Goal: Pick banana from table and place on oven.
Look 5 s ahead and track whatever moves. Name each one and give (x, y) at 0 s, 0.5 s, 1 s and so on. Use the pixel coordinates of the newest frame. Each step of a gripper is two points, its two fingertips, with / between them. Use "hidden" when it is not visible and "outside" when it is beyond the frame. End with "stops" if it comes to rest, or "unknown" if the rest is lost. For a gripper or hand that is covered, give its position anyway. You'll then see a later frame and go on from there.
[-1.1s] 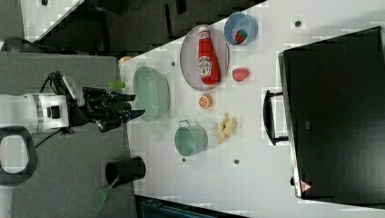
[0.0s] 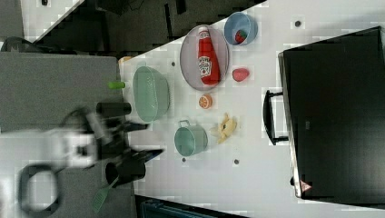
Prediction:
peeled plush banana: (226, 128) (226, 128) (226, 128) (226, 129) (226, 129) (195, 122) (157, 114) (169, 113) (243, 121) (306, 127) (321, 127)
black robot gripper: (149, 126)/(164, 151) (180, 121)/(195, 143) (209, 117)/(222, 137) (217, 121)/(228, 135) (220, 126)/(229, 133) (188, 120)/(199, 126) (150, 113)/(163, 119) (160, 112)/(176, 119) (232, 119)/(249, 128) (293, 124)/(313, 138) (293, 120)/(321, 145)

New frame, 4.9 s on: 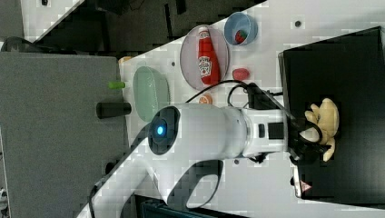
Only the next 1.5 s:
black robot gripper: (304, 122)/(331, 147) (258, 115)/(287, 139) (203, 117)/(225, 139) (149, 118)/(163, 140)

